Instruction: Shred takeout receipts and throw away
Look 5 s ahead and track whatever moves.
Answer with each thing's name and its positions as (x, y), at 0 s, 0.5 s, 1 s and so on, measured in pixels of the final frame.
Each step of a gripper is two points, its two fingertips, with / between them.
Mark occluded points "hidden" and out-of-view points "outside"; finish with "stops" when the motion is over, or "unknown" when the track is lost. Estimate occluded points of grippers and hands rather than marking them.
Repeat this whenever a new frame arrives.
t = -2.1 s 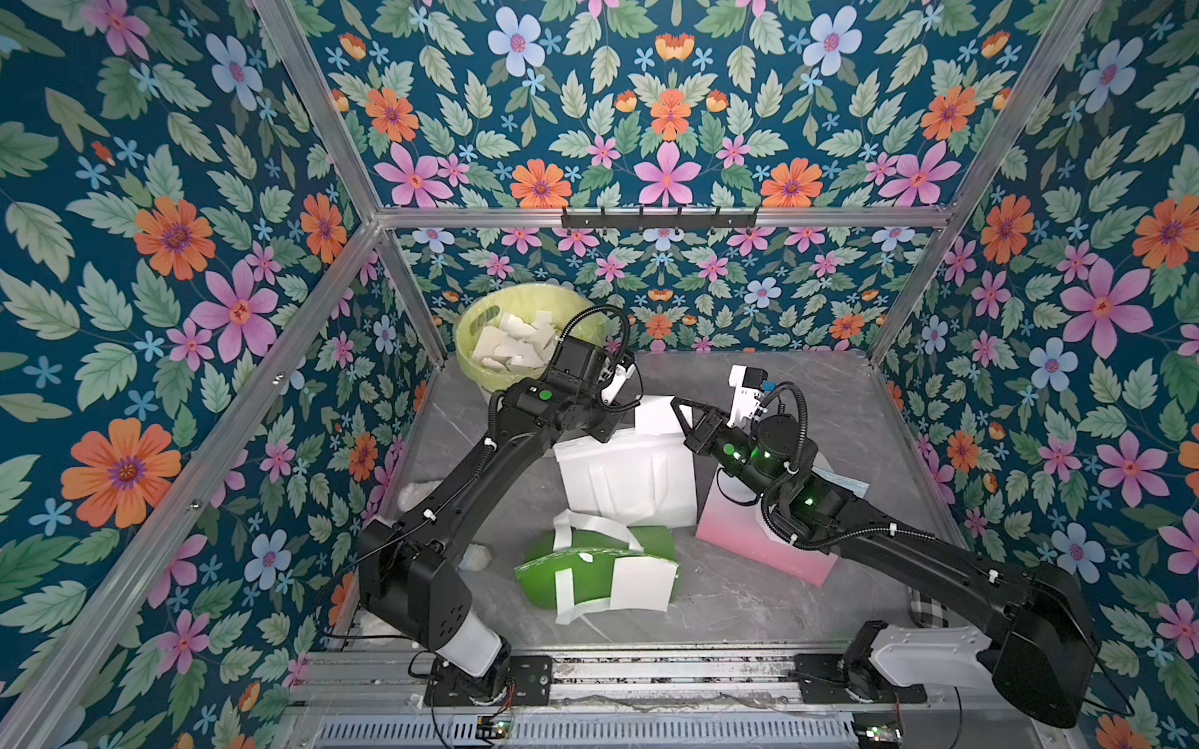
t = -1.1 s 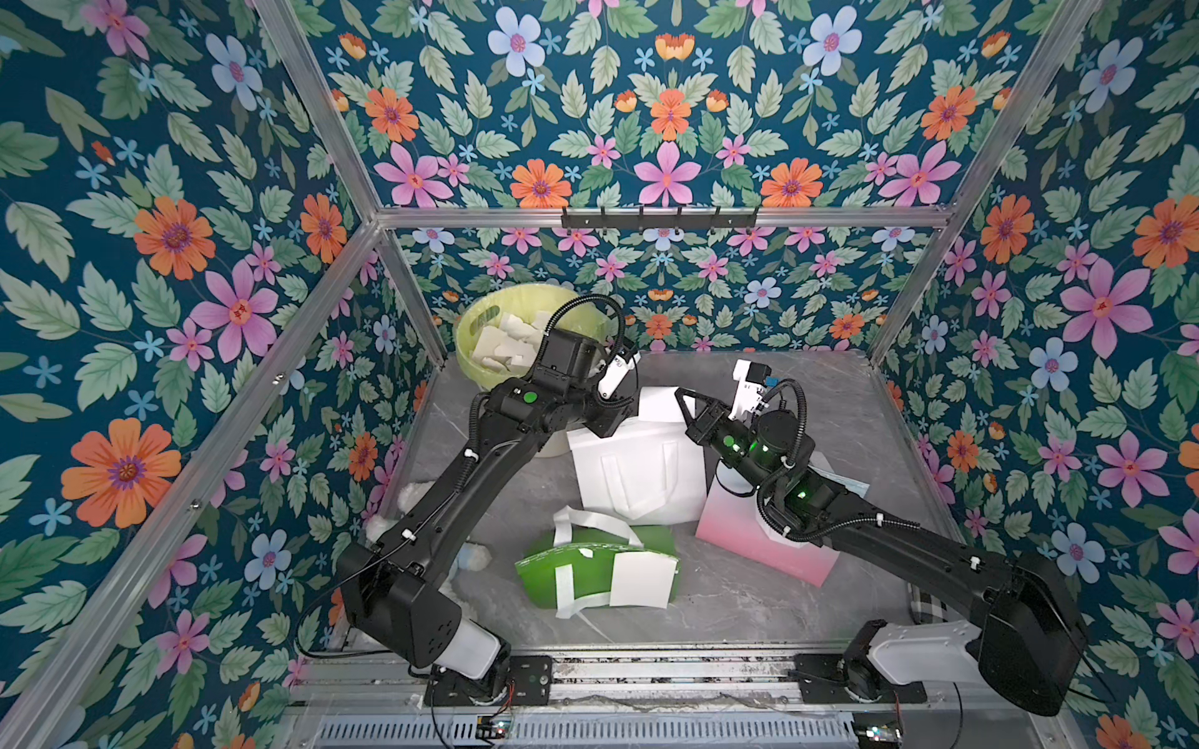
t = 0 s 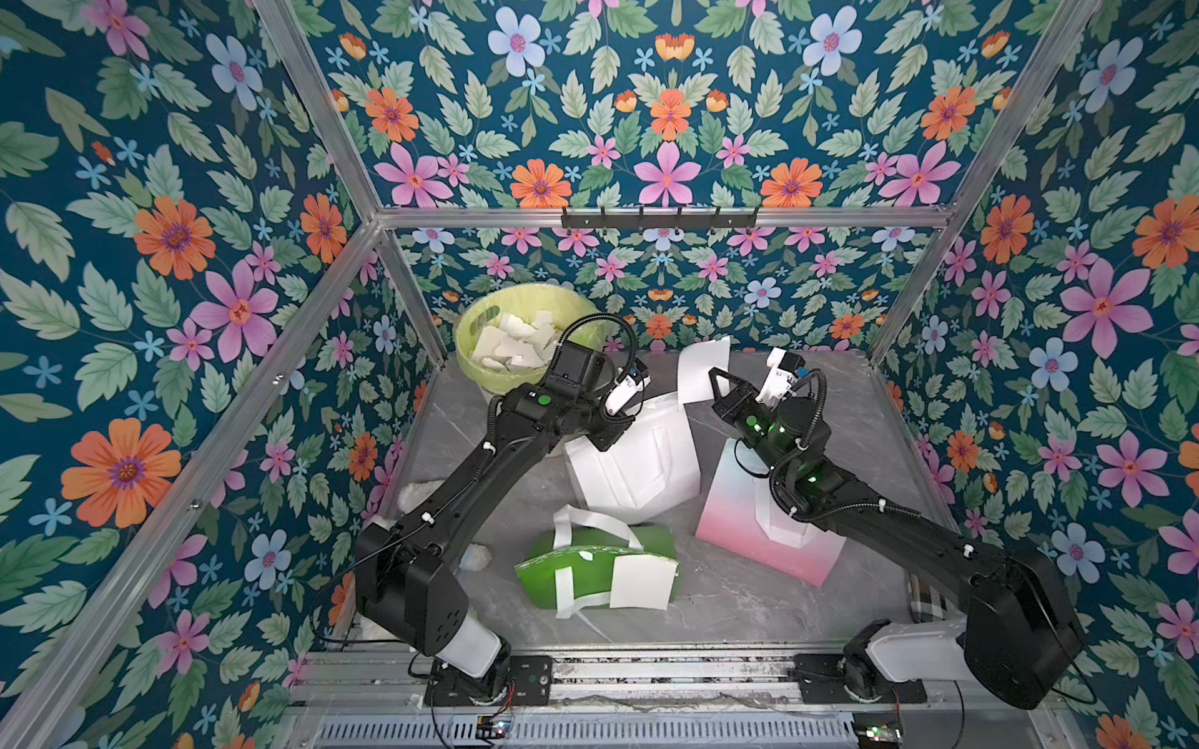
white paper receipt: (704, 371) (701, 356) (723, 389) (732, 361) (729, 365) (723, 363) (717, 345) (723, 348) (727, 367) (724, 398) (718, 411)
robot's left gripper: (623, 421)/(623, 422) (614, 399)/(635, 422) (624, 361)/(661, 406) (677, 349)/(704, 352) (700, 349)/(725, 343) (714, 357)/(731, 352) (717, 356)/(718, 356) (709, 354)/(710, 354) (689, 346)/(717, 376) (703, 369)/(714, 408) (702, 371)/(711, 412)
robot's right gripper: (713, 371)/(713, 372) (713, 359)/(714, 359) (737, 403)/(738, 402) (743, 381)/(744, 380) (730, 379)/(732, 377) (721, 379)/(722, 377) (722, 372)/(723, 370) (734, 360)/(736, 358) (737, 386)/(739, 383) (736, 412)/(737, 409) (734, 421)/(735, 418)

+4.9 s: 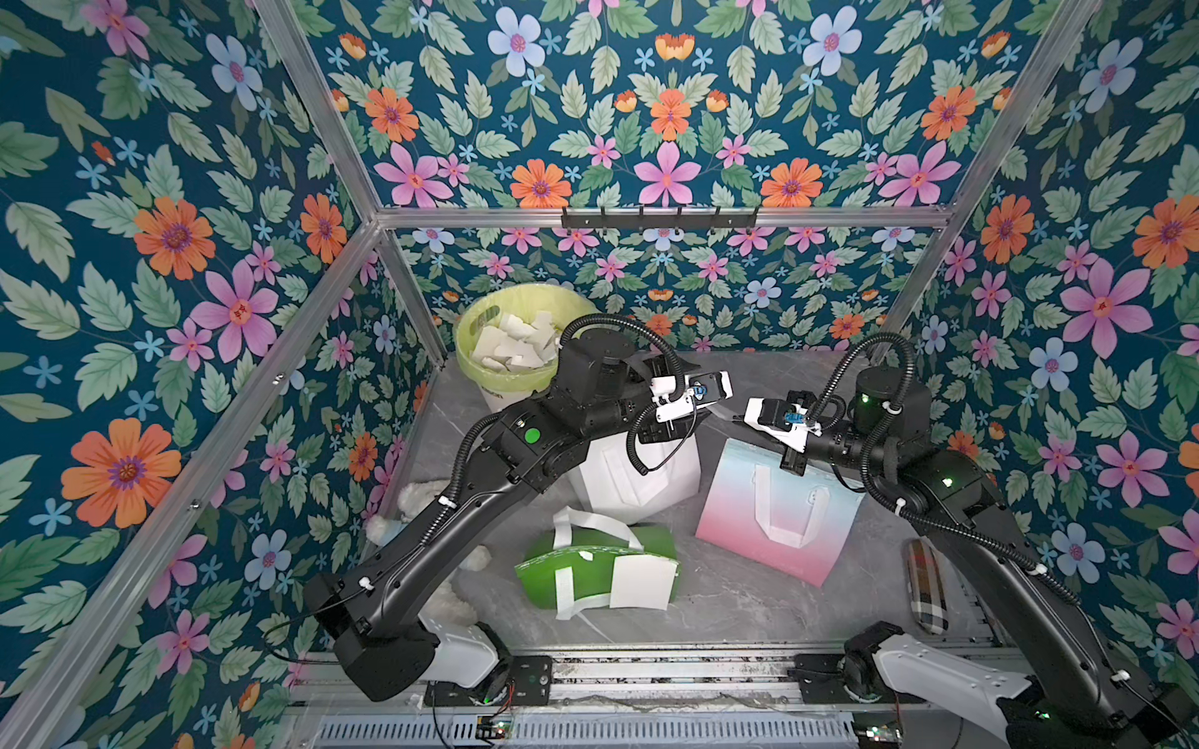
white paper receipt: (717, 412) (723, 405) (724, 400) (713, 396) (714, 393) (714, 392) (711, 398) (693, 357) (687, 355) (699, 364) (706, 372)
robot's left gripper: (701, 370)/(710, 411) (714, 401)/(715, 410) (707, 408)/(707, 408) (706, 399)/(706, 399) (710, 393)/(710, 394) (711, 394)/(711, 394) (708, 383)/(708, 383) (679, 352)/(679, 352) (669, 336)/(669, 336) (680, 328)/(680, 328) (698, 346)/(698, 347)
robot's right gripper: (734, 421)/(735, 419) (732, 410)/(733, 408) (736, 428)/(764, 376) (752, 384)/(768, 340) (734, 398)/(726, 356) (715, 391)/(711, 363) (690, 375)/(690, 374) (687, 322)/(688, 322) (724, 312)/(725, 312) (717, 341)/(718, 340) (714, 328)/(715, 327)

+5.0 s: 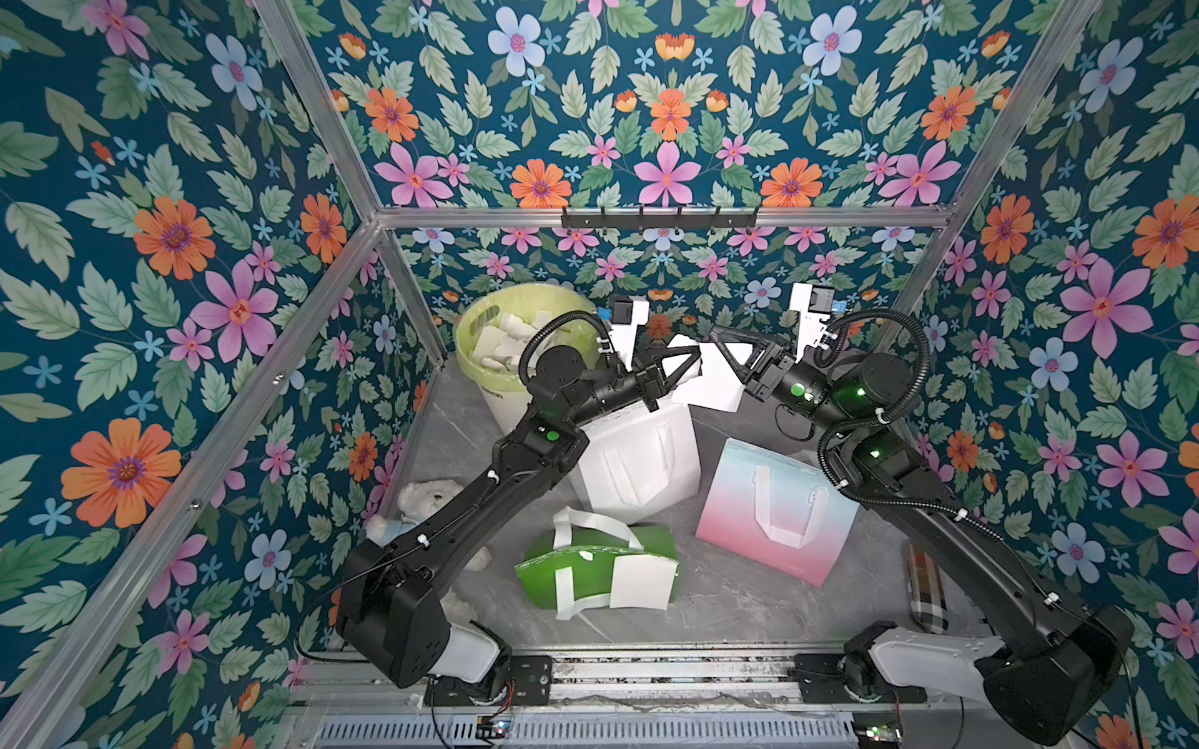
robot's left gripper: (698, 346)/(698, 346) (701, 351)/(701, 351) (699, 352)/(699, 352) (701, 354)/(701, 355) (699, 356)/(703, 360) (698, 358)/(702, 362) (699, 360)/(702, 362) (698, 357)/(698, 357) (695, 371)/(695, 372) (704, 381)/(704, 382) (708, 383)/(708, 383)
robot's right gripper: (714, 329)/(714, 328) (717, 318)/(717, 318) (719, 319)/(719, 319) (718, 317)/(719, 317) (718, 315)/(718, 315) (719, 314)/(720, 314) (721, 312)/(722, 312) (725, 327)/(730, 327) (763, 345)/(794, 333) (729, 369)/(745, 345) (717, 366)/(723, 355)

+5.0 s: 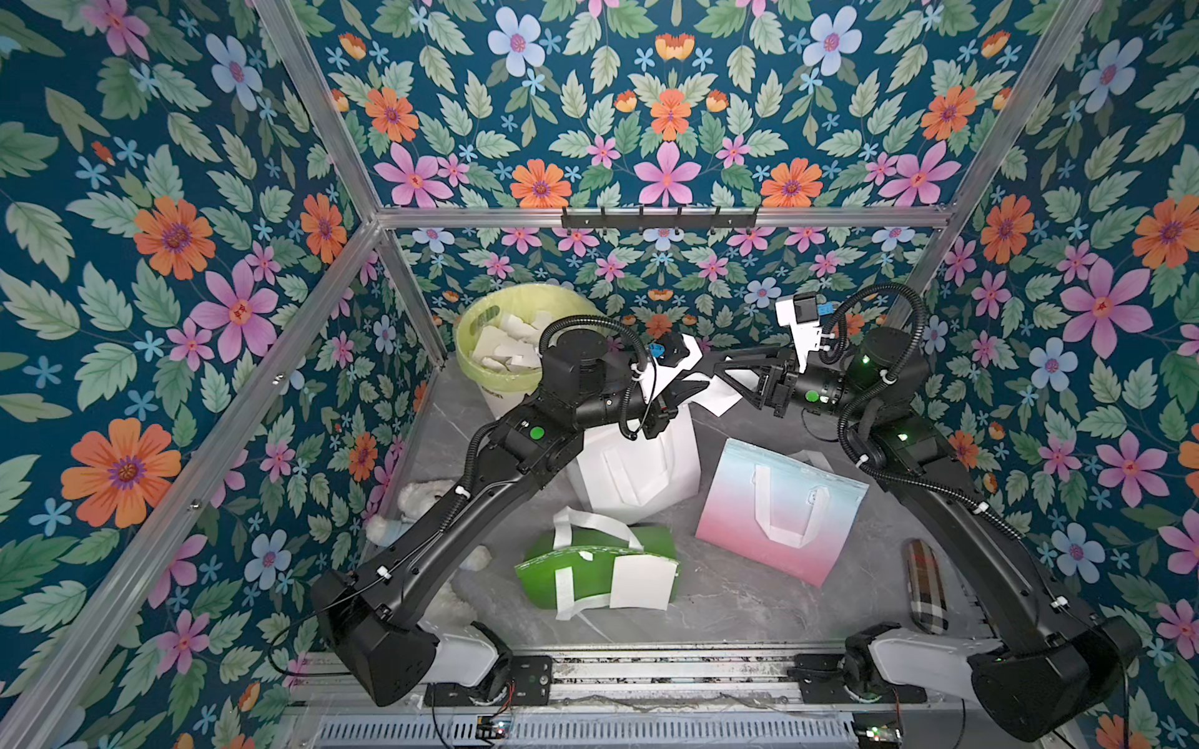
white paper receipt: (717, 389) (714, 373) (719, 356) (659, 326) (574, 322) (541, 328) (532, 333) (525, 344) stops
robot's left gripper: (708, 383)/(708, 383) (702, 373)/(702, 374) (687, 351)/(687, 351) (577, 273)/(577, 273) (509, 305)/(509, 305) (471, 308)/(499, 294) (466, 318)/(496, 301) (461, 357)/(493, 339) (462, 367)/(494, 350) (473, 353)/(507, 341) (556, 361)/(590, 363)
robot's right gripper: (717, 366)/(723, 355) (722, 349)/(723, 349) (772, 326)/(773, 327) (723, 299)/(724, 299) (611, 277)/(613, 277) (569, 278)/(571, 278) (557, 287)/(559, 287) (539, 307)/(540, 306) (527, 311)/(546, 307) (534, 296)/(556, 287) (628, 335)/(656, 323)

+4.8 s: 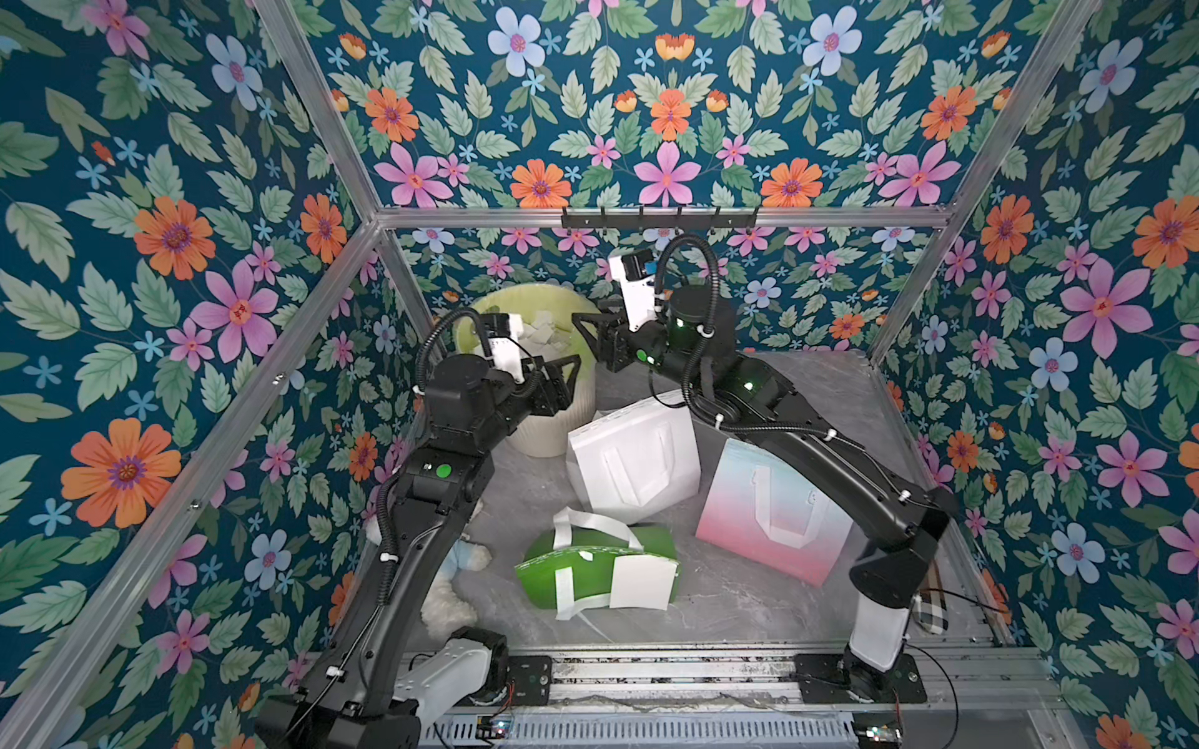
green bag with white handles: (598, 565) (598, 565) (598, 565) (598, 565) (598, 565) (598, 565) (598, 567) (618, 567) (630, 566) stops
white paper receipt: (643, 580) (643, 580) (643, 580) (643, 580) (643, 580) (643, 580) (643, 582) (661, 552) (671, 533) stops
robot's left gripper: (540, 358)/(575, 357) (612, 371)/(645, 383) (620, 429)/(653, 460) (618, 482)/(645, 524) (616, 493)/(641, 542) (600, 505)/(624, 558) (593, 516)/(615, 558) (627, 533)/(627, 533) (634, 524)/(634, 524) stops
robot's right gripper: (576, 315)/(600, 303) (725, 372)/(757, 365) (776, 419)/(812, 416) (778, 437)/(815, 433) (775, 440)/(812, 436) (769, 439)/(805, 434) (769, 438)/(805, 433) (763, 443)/(797, 440) (717, 490)/(743, 497) (695, 531)/(716, 545) (687, 538)/(701, 549)

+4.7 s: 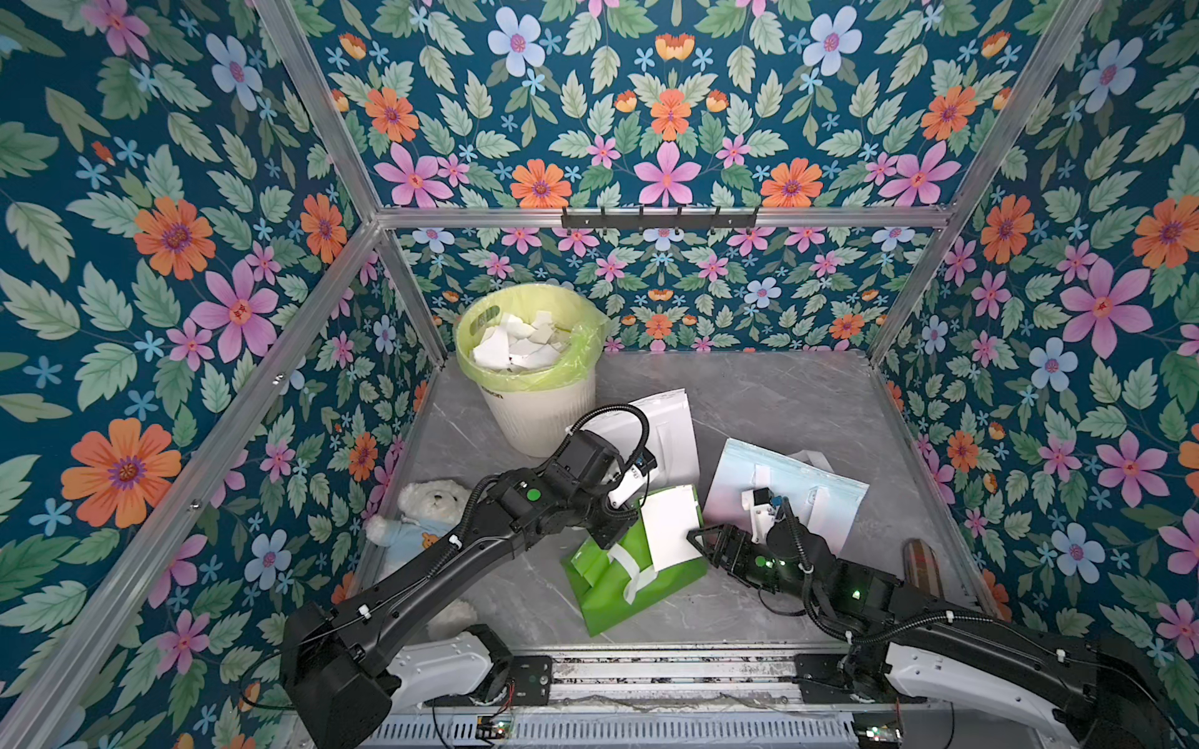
white paper receipt: (673, 526) (673, 527) (674, 528) (675, 528) (680, 519) (693, 487) (721, 472) (738, 463) (736, 463) (729, 470) (726, 475)
robot's left gripper: (634, 518)/(634, 518) (636, 517)/(636, 517) (636, 518)/(636, 518) (637, 518)/(637, 518) (637, 517)/(637, 517) (634, 512)/(635, 513) (623, 475)/(640, 495) (620, 438)/(649, 473) (645, 421)/(668, 470) (679, 416)/(693, 476) (705, 438)/(710, 486)
robot's right gripper: (689, 536)/(709, 550) (684, 538)/(697, 548) (683, 524)/(689, 530) (690, 521)/(691, 521) (692, 505)/(693, 505) (707, 486)/(707, 486) (739, 475)/(741, 475) (749, 468)/(751, 467) (748, 468)/(750, 466) (747, 480)/(749, 477) (740, 487)/(742, 484)

